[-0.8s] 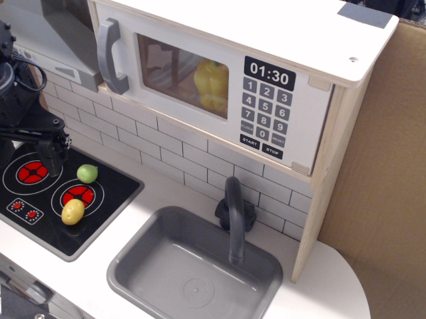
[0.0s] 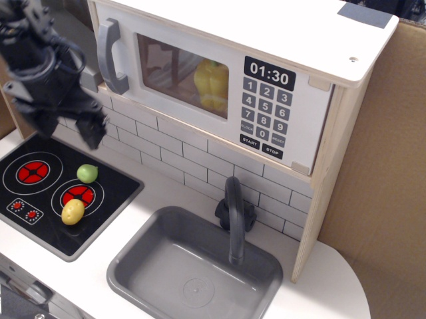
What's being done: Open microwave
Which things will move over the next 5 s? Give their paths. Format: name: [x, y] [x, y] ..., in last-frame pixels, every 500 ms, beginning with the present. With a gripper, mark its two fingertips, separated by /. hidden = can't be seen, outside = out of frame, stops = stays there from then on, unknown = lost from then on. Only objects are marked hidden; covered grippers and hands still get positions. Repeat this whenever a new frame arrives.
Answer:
white microwave door: [208, 90] [208, 90] [208, 90] [208, 90] [208, 90] [205, 92] [194, 101] [190, 104] [190, 104] [190, 104] [186, 111]
black robot gripper: [46, 136]/[94, 148] [73, 95]/[118, 106] [83, 79]/[126, 90] [82, 69]/[118, 79] [88, 69]/[112, 76] [89, 77]/[102, 83] [51, 110]/[63, 118] [17, 80]/[61, 83] [29, 36]/[84, 31] [41, 23]/[94, 16] [34, 61]/[87, 61]

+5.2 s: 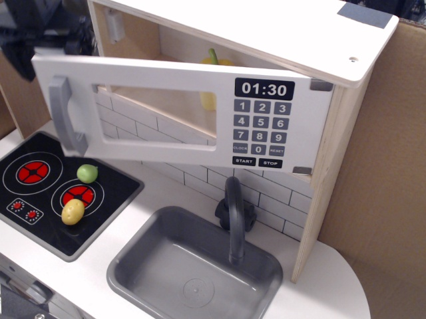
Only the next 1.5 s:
white microwave door: [184, 115] [175, 153] [176, 169] [176, 169]
black robot gripper: [30, 80]/[83, 84] [64, 134]/[123, 146] [109, 150]/[165, 165] [77, 112]/[131, 118]

